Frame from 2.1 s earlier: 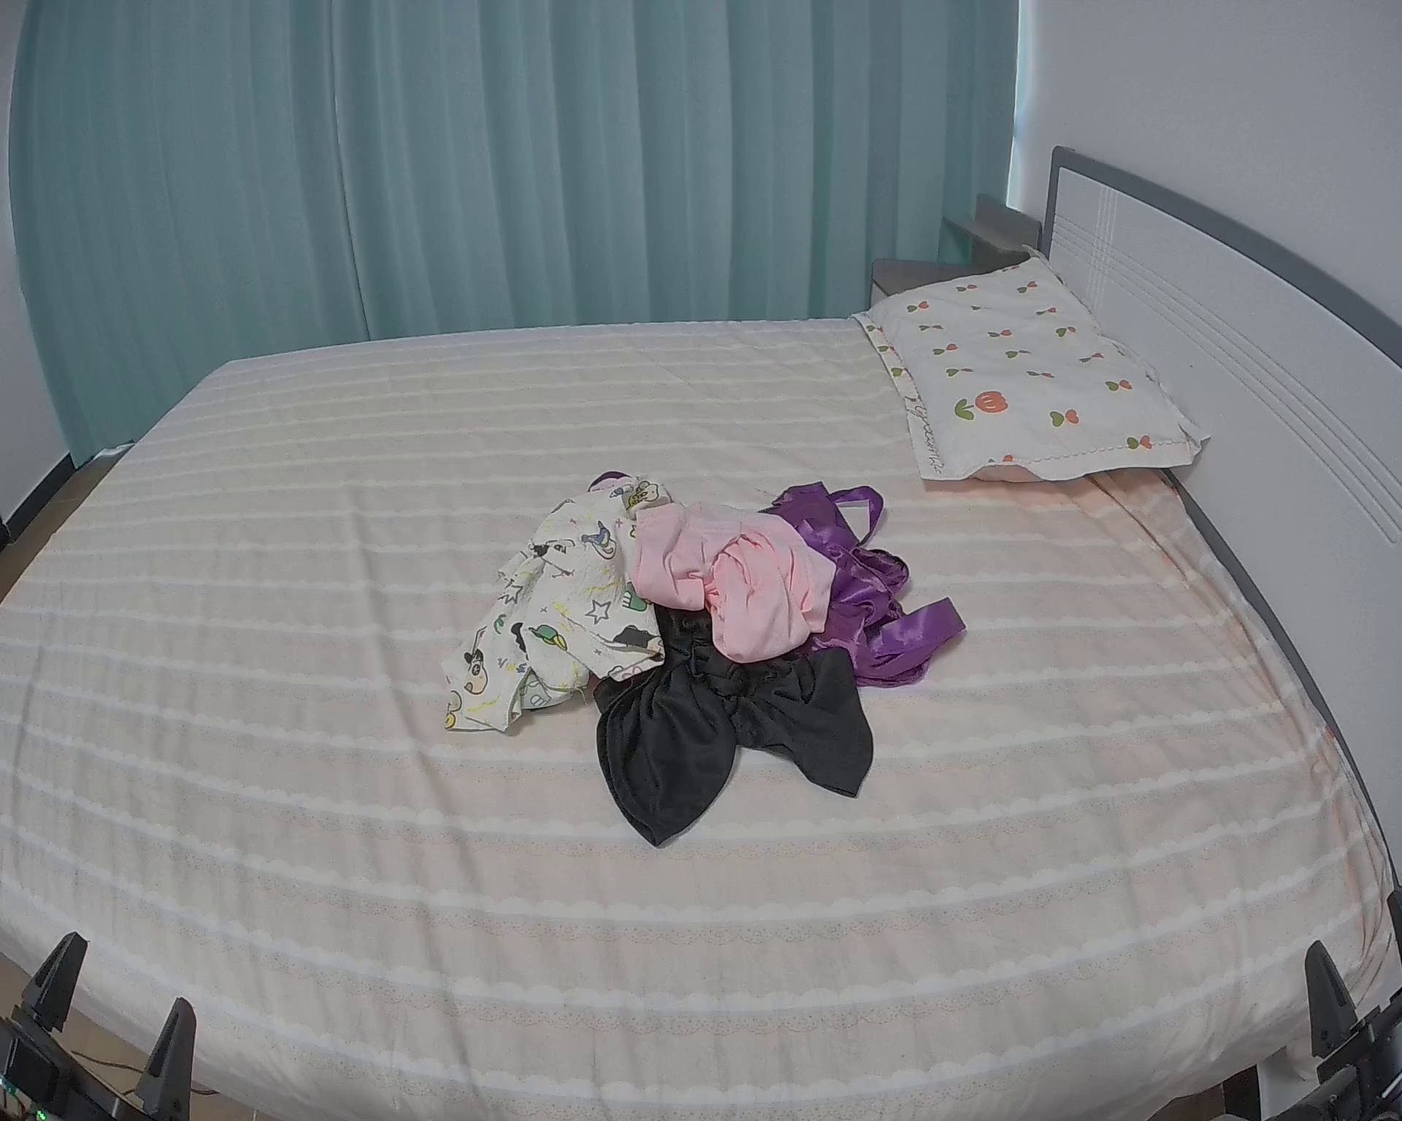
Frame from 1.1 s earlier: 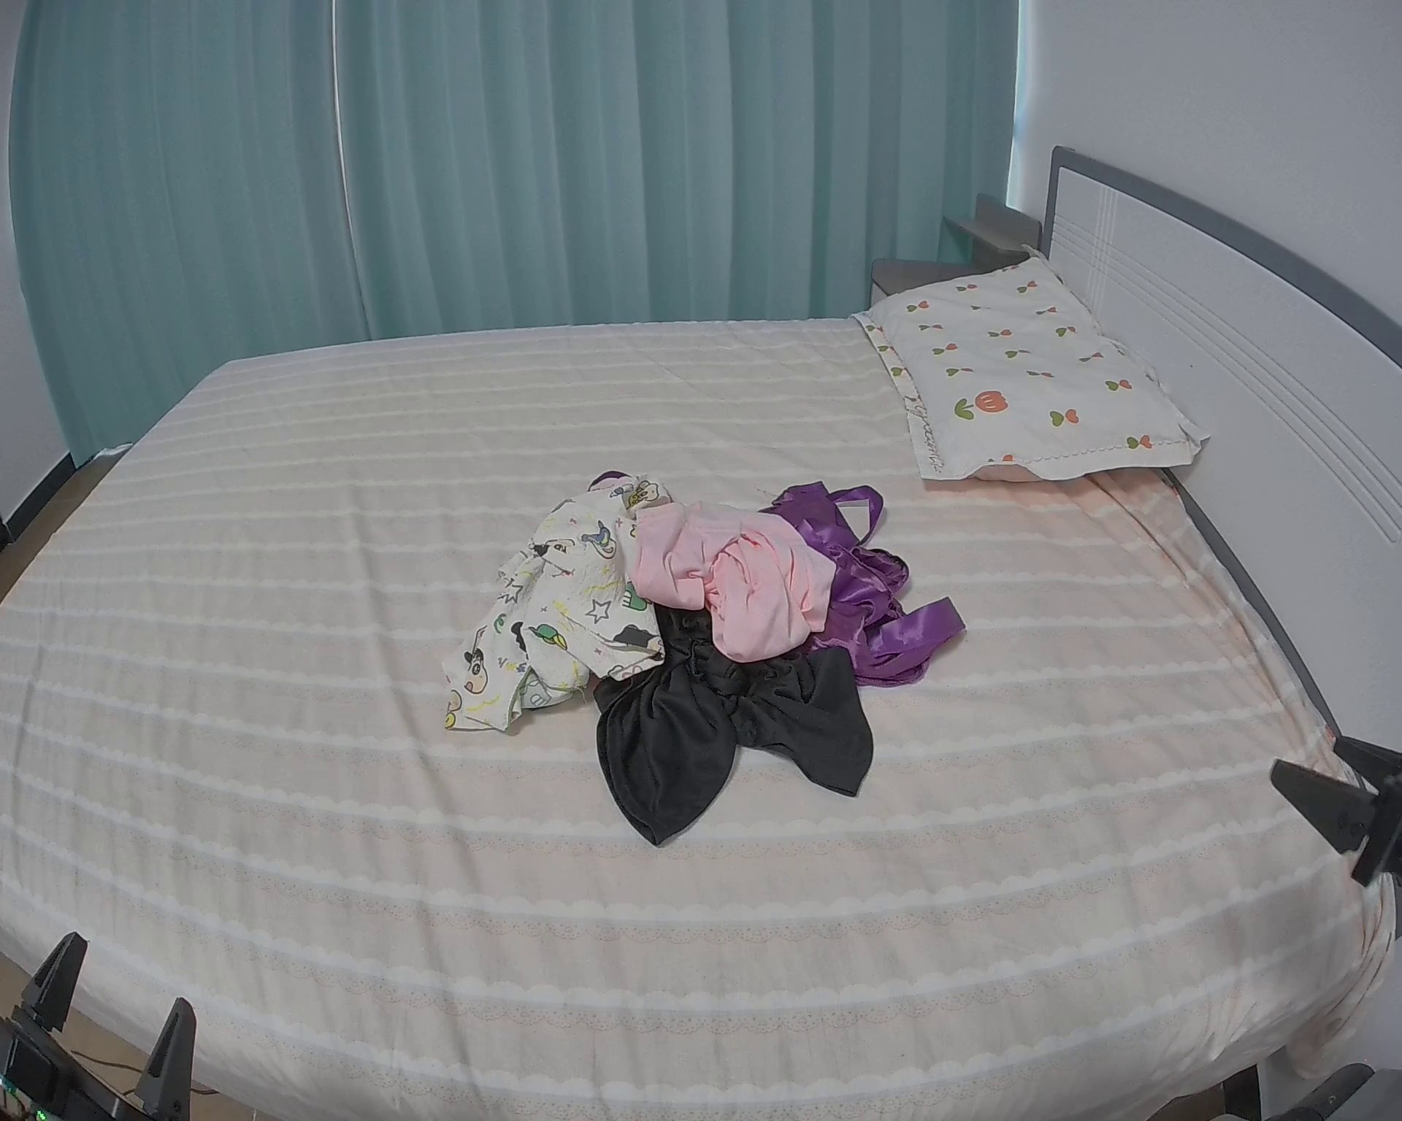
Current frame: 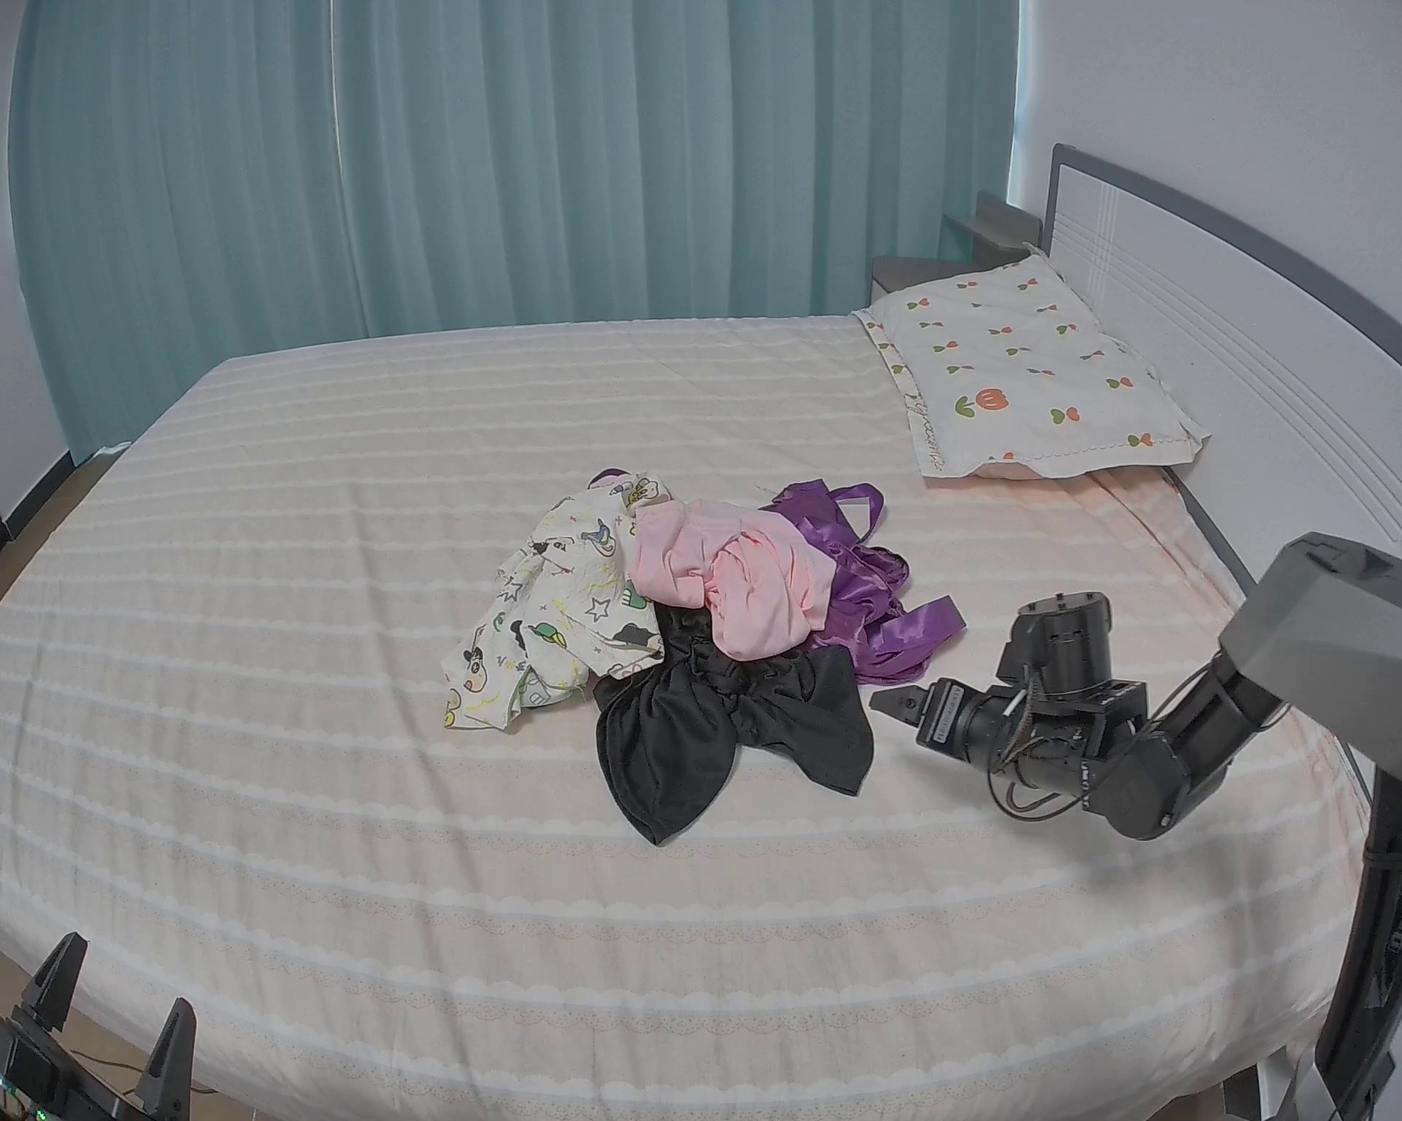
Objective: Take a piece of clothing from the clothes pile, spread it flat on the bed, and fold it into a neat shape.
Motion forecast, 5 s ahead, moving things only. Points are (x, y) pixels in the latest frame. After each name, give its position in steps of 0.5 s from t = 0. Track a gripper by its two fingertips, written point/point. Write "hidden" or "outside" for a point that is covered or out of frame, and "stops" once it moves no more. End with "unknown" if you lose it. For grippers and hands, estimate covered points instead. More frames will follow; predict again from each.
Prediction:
black T-shirt: (719, 705) (719, 705) (719, 705) (719, 707) (719, 718) (721, 727) stops
robot's left gripper: (81, 938)/(183, 1002) (81, 938)/(183, 1002) (81, 938)/(183, 1002) (81, 938)/(183, 1002) (81, 938)/(183, 1002) (78, 932)/(187, 1005) (77, 931)/(185, 997) (83, 846)/(181, 904) (251, 796)/(351, 809) (498, 803)/(598, 768) (587, 790)/(681, 753)
robot's right gripper: (880, 694)/(960, 729) (800, 720)/(887, 748) (785, 707)/(870, 736) (799, 736)/(805, 738) (831, 771)/(836, 774) (848, 793)/(853, 797) (841, 818)/(846, 821) stops

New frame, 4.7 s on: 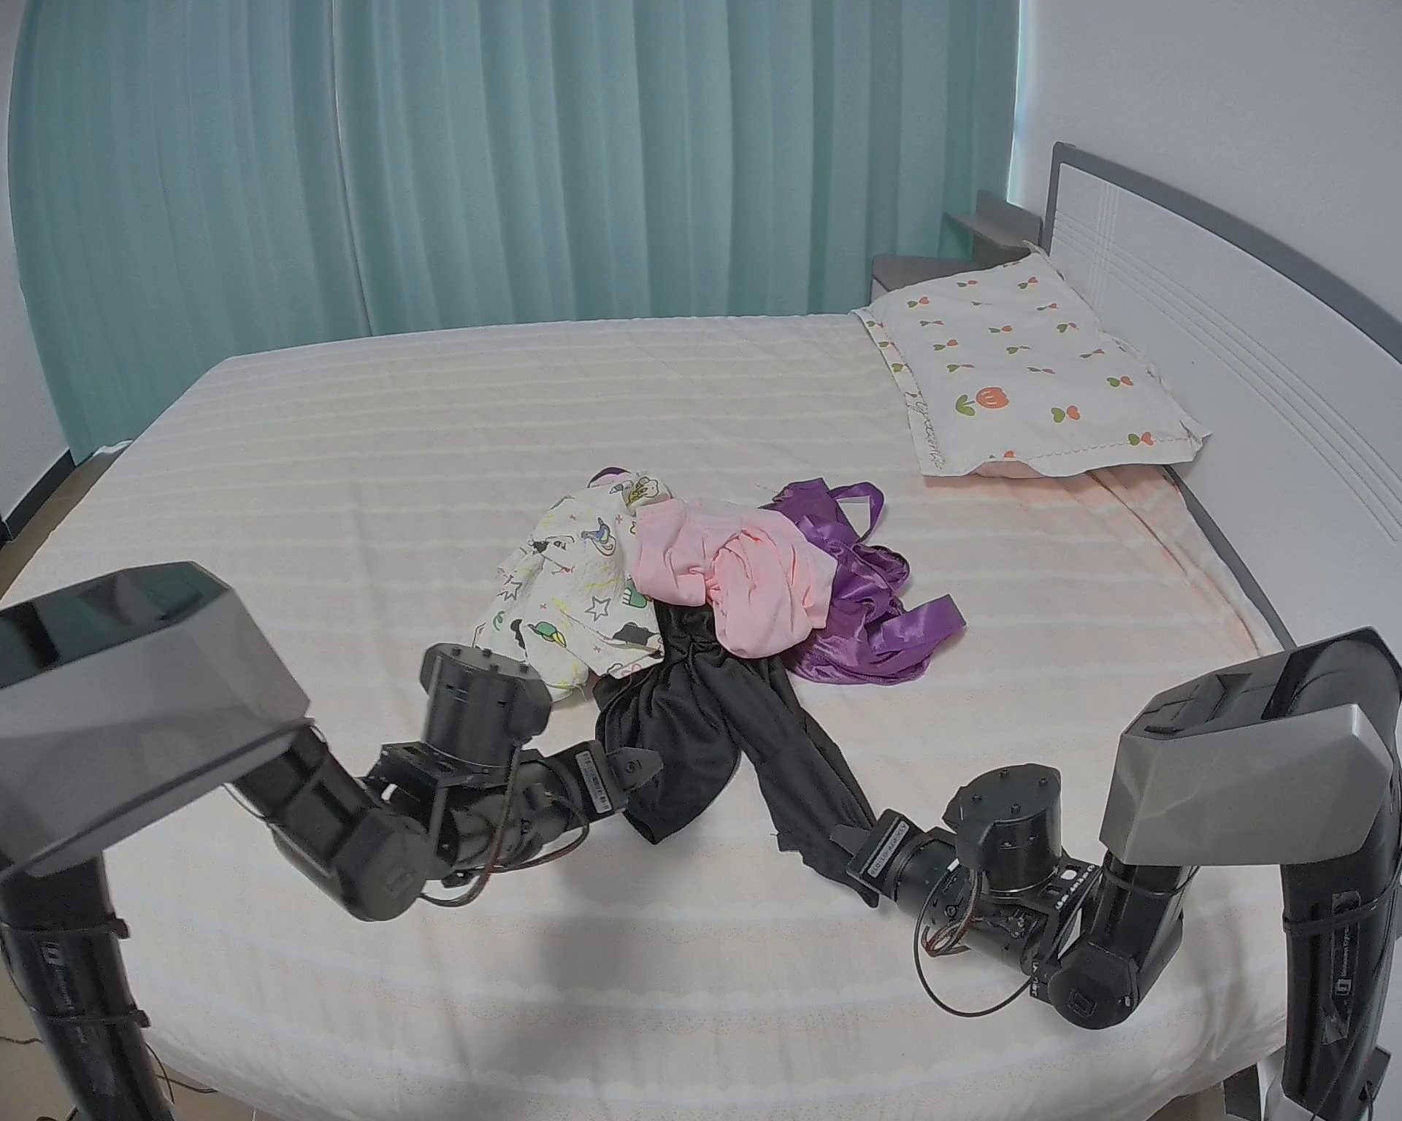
black T-shirt: (723, 733) (723, 733) (723, 733) (723, 731) (702, 701) (694, 713) (701, 766) (703, 740) (701, 739) (701, 747) (705, 769)
robot's left gripper: (557, 799)/(654, 761) (605, 789)/(698, 753) (636, 791)/(703, 767) (640, 772)/(646, 769) (573, 589)/(579, 583) (477, 660)/(483, 655) (491, 745)/(496, 740) (488, 770)/(492, 766) (474, 764)/(478, 759) (453, 746)/(457, 741) (440, 733)/(444, 728)
robot's right gripper: (840, 826)/(845, 829) (839, 828)/(844, 832) (838, 820)/(842, 824) (835, 807)/(839, 811) (855, 580)/(859, 584) (891, 604)/(894, 608) (885, 687)/(889, 691) (906, 667)/(909, 671) (888, 690)/(891, 694) (878, 713)/(882, 716) (868, 724)/(871, 727)

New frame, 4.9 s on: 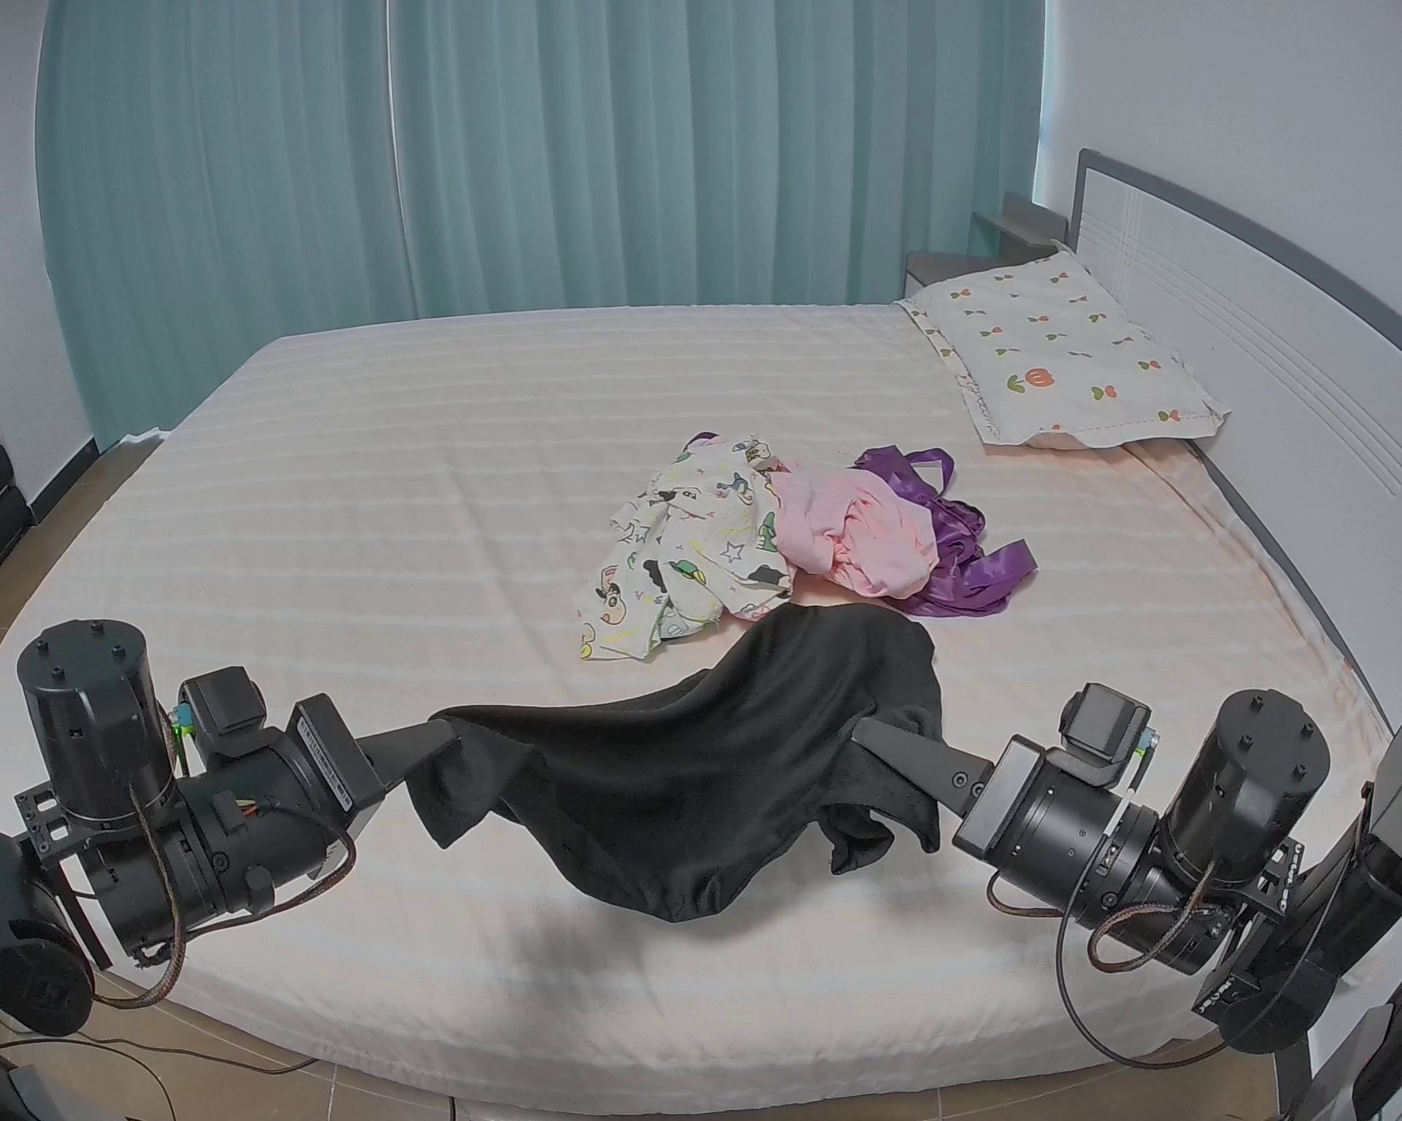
black T-shirt: (703, 766) (714, 778) (726, 789) (737, 800) (749, 814) (762, 829) (749, 833) (726, 779) (717, 574) (695, 612) (706, 691)
robot's left gripper: (445, 737)/(448, 732) (441, 732)/(445, 727) (444, 735)/(448, 730) (443, 735)/(447, 730) (441, 736)/(445, 731) (431, 766)/(435, 761) (387, 774)/(390, 769) (243, 554)/(243, 545) (231, 364)/(232, 354) (368, 401)/(371, 393) (426, 514)/(430, 508)
robot's right gripper: (869, 722)/(873, 725) (866, 729)/(869, 732) (865, 727)/(869, 730) (864, 730)/(868, 733) (869, 723)/(873, 726) (924, 744)/(927, 747) (979, 843)/(980, 841) (1222, 441)/(1212, 446) (1175, 2)/(1174, 11) (1032, 231)/(1035, 237) (988, 377)/(991, 382)

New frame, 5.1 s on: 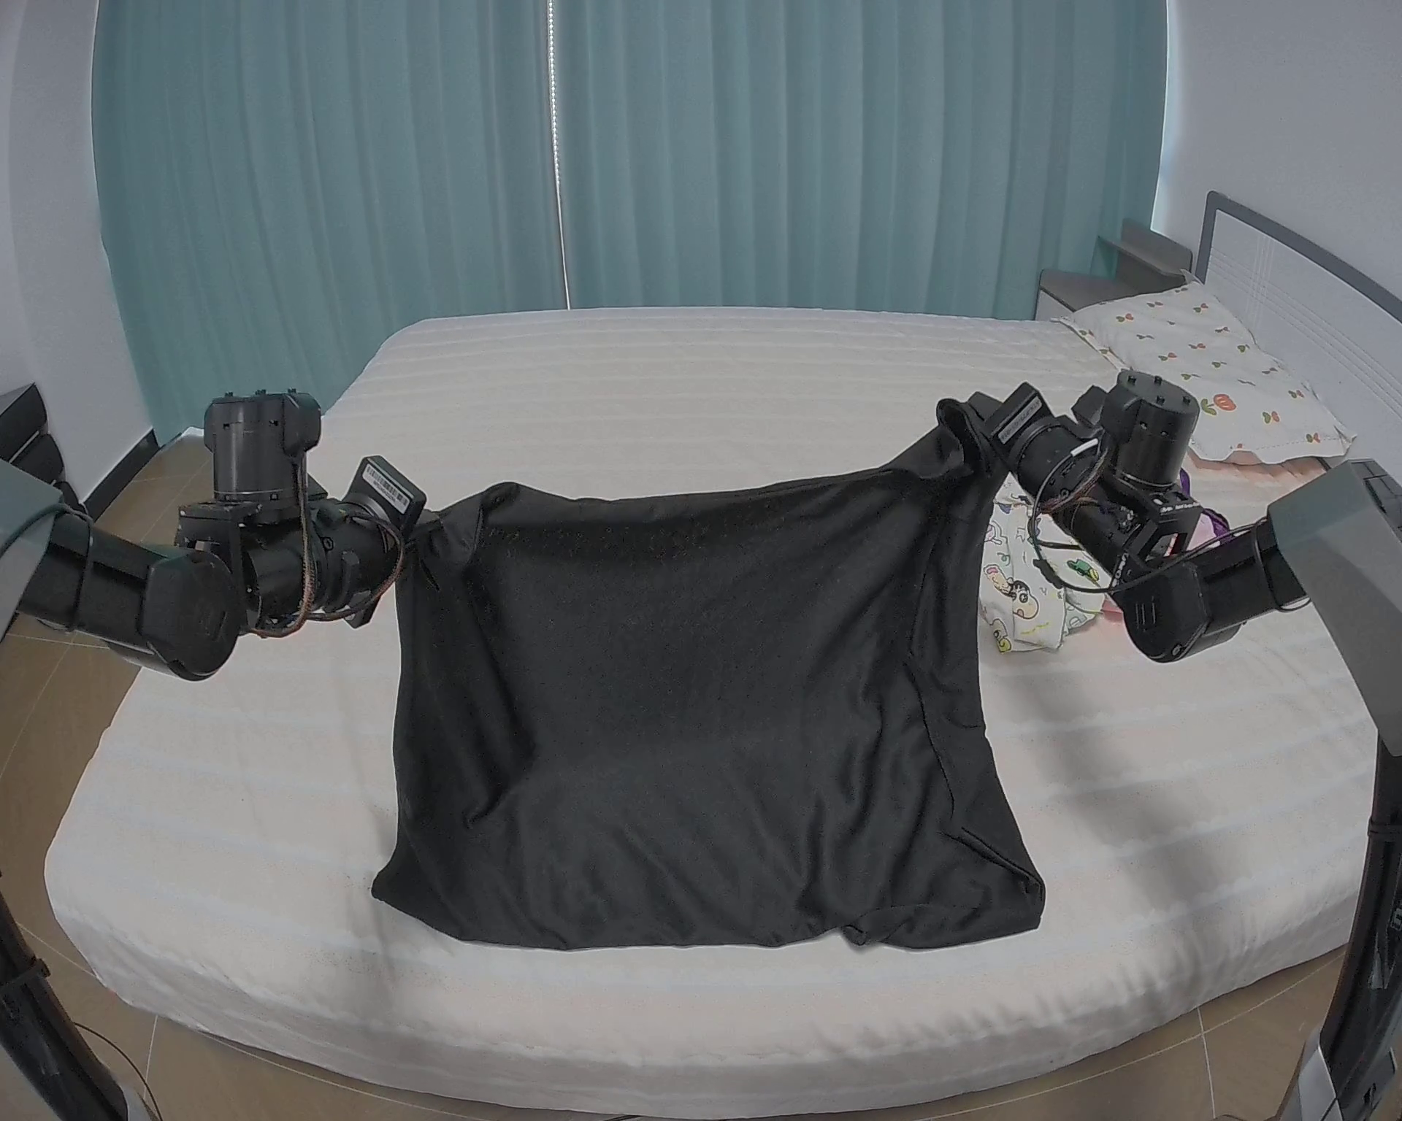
black T-shirt: (708, 703) (714, 779) (714, 781) (714, 782) (714, 782) (714, 782) (719, 782) stops
robot's left gripper: (435, 528)/(438, 522) (419, 599)/(467, 514) (409, 655)/(457, 572) (384, 784)/(429, 697) (397, 852)/(423, 754) (393, 851)/(418, 754) (392, 852)/(416, 754) (391, 865)/(417, 768) (376, 884)/(418, 803) (368, 901)/(430, 836) (396, 889)/(446, 844)
robot's right gripper: (980, 397)/(984, 402) (962, 467)/(1018, 523) (986, 554)/(1044, 605) (969, 707)/(1043, 737) (932, 805)/(1028, 793) (949, 820)/(1021, 808) (1036, 790)/(1040, 790) (1073, 788)/(1092, 796) (1048, 783)/(1111, 820) (1034, 803)/(1099, 838) (1022, 817)/(1085, 857)

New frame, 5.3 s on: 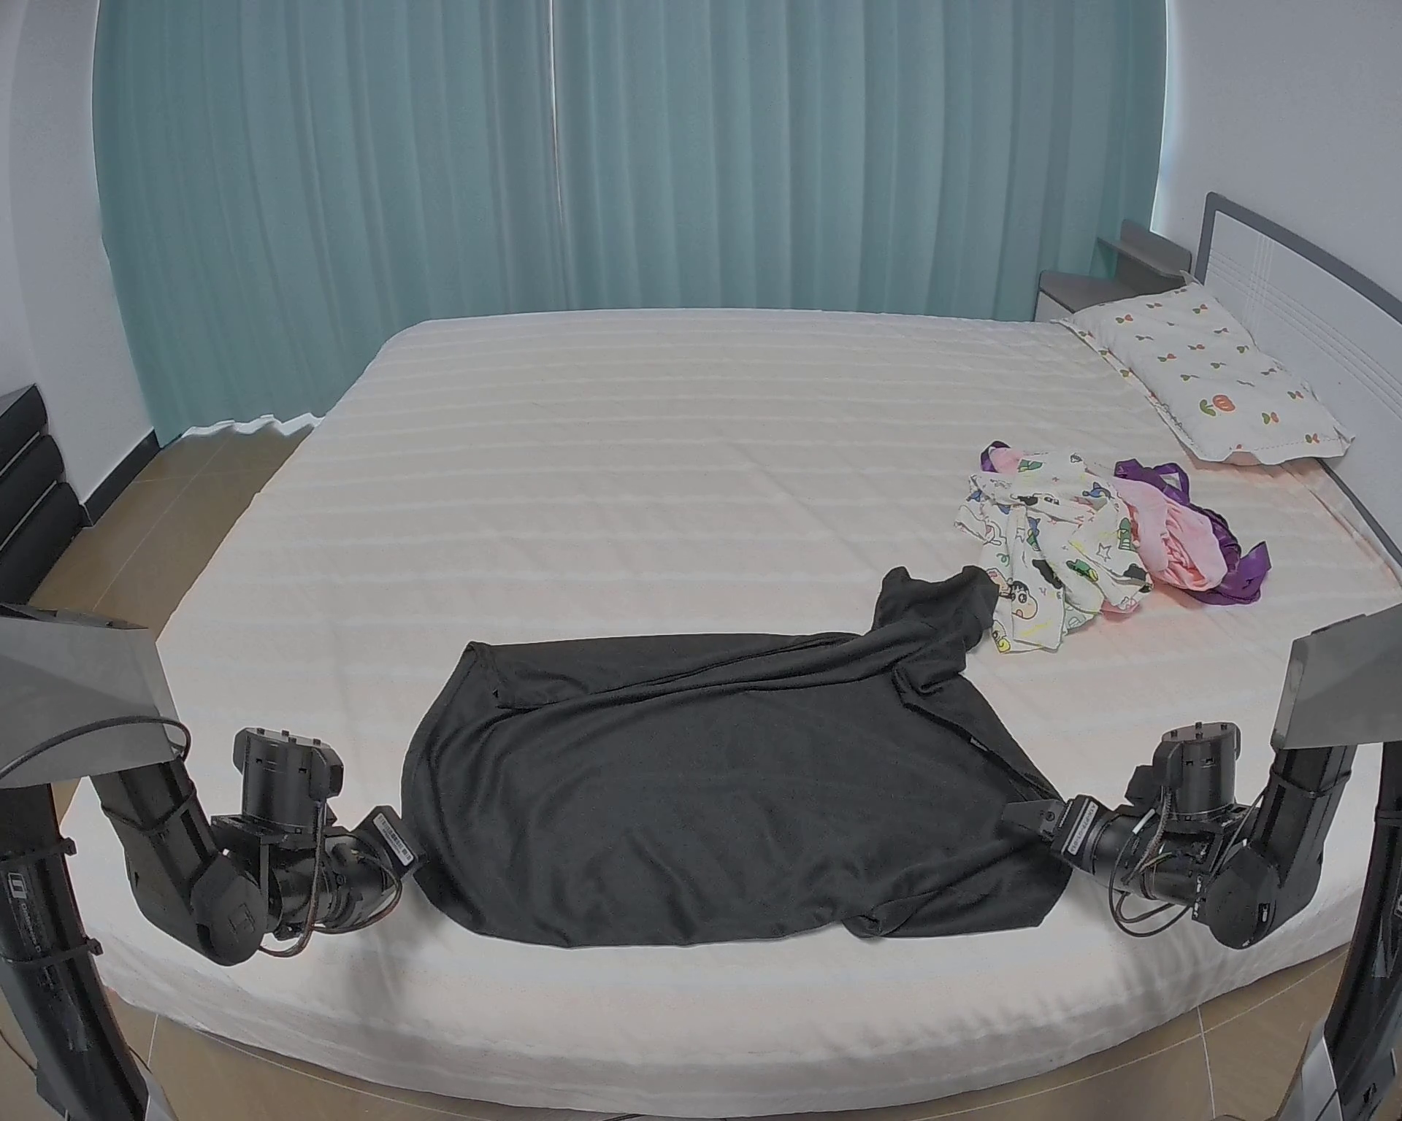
black T-shirt: (727, 782) (732, 749) (733, 712) (734, 706) (734, 708) (734, 709) (742, 747) (751, 795) (749, 834) (743, 845) (743, 845)
robot's left gripper: (419, 860)/(422, 857) (394, 762)/(396, 757) (380, 704)/(382, 699) (389, 726)/(390, 721) (388, 733)/(390, 728) (388, 734)/(389, 729) (359, 748)/(361, 743) (347, 861)/(349, 857) (342, 970)/(346, 968) (334, 1006)/(388, 979) (333, 870)/(398, 803)
robot's right gripper: (1010, 807)/(1071, 846) (1037, 693)/(1040, 696) (1016, 614)/(1020, 618) (994, 650)/(1046, 699) (902, 747)/(965, 794) (899, 777)/(923, 793) (1011, 852)/(1015, 855) (1085, 932)/(1088, 933) (1112, 983)/(1116, 984) (1085, 985)/(1136, 996) (1063, 863)/(1127, 904)

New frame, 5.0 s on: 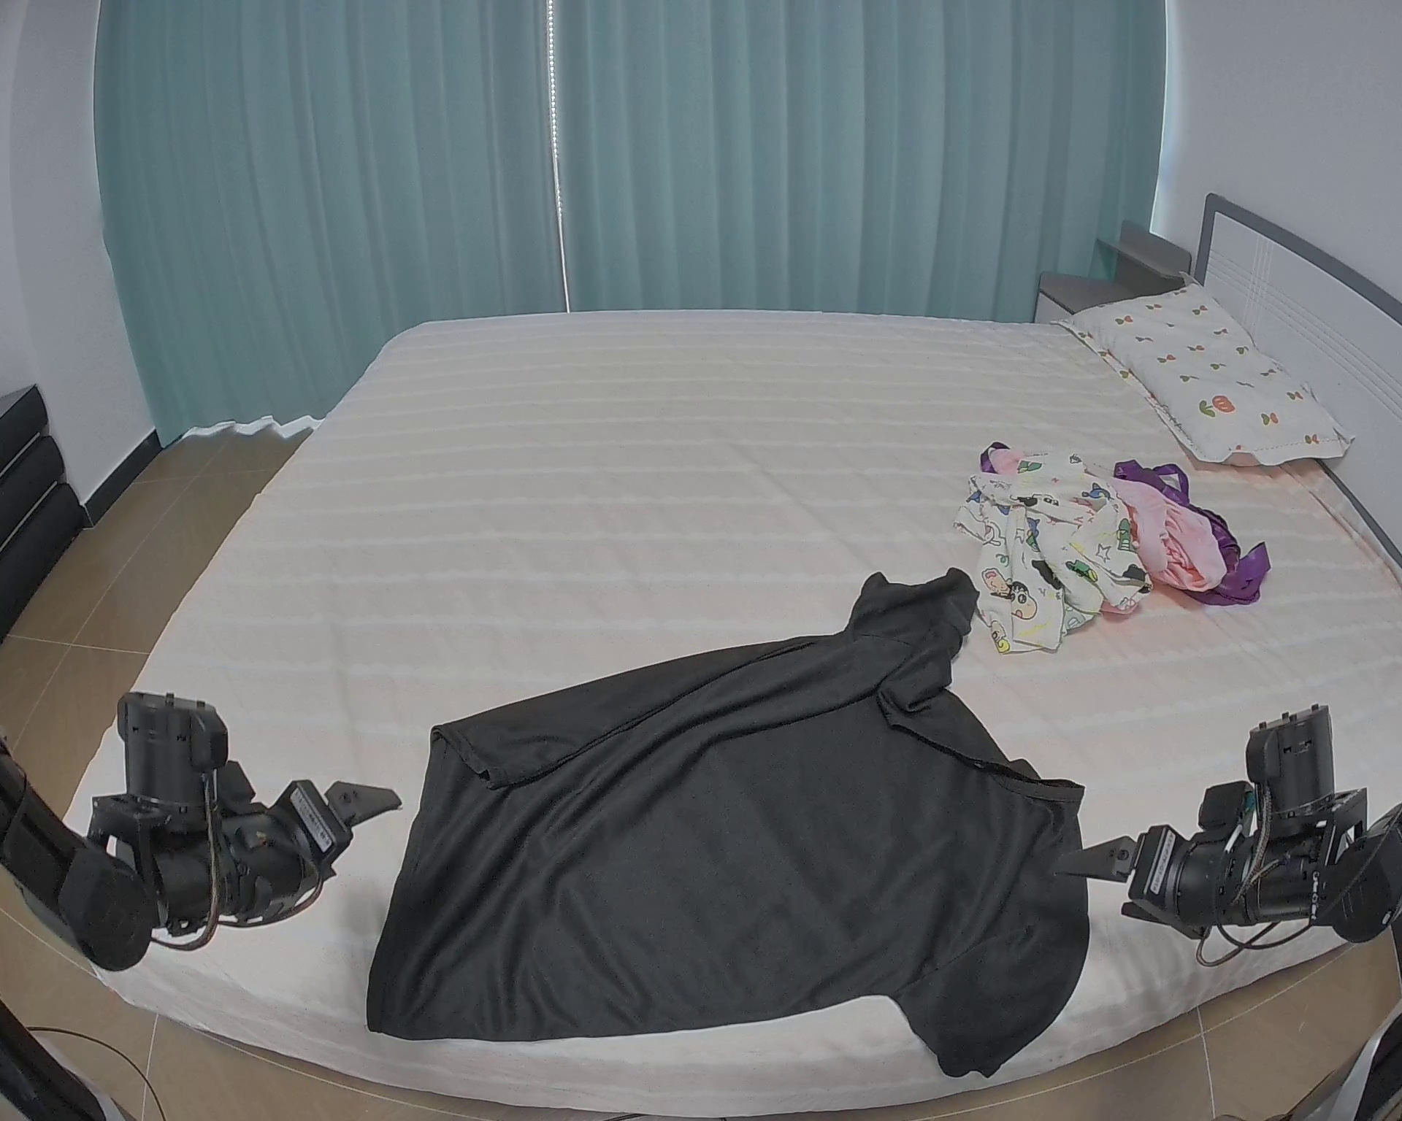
black T-shirt: (743, 845) (746, 867) (747, 871) (747, 871) (737, 863) (726, 852) (715, 842) (705, 834) stops
robot's left gripper: (333, 870)/(398, 803) (417, 780)/(480, 708) (451, 809)/(524, 744) (465, 819)/(541, 758) (493, 773)/(500, 767) (450, 659)/(453, 655) (429, 614)/(432, 611) (406, 615)/(412, 608) (380, 652)/(428, 581) (378, 687)/(422, 604) (390, 759)/(419, 665)
robot's right gripper: (1063, 863)/(1127, 904) (1031, 792)/(1085, 847) (1022, 831)/(1076, 885) (1023, 829)/(1075, 885) (1025, 830)/(1077, 886) (1024, 833)/(1076, 888) (1020, 837)/(1073, 892) (1020, 837)/(1073, 891) (1023, 814)/(1074, 870) (1006, 773)/(1060, 831) (884, 703)/(952, 761)

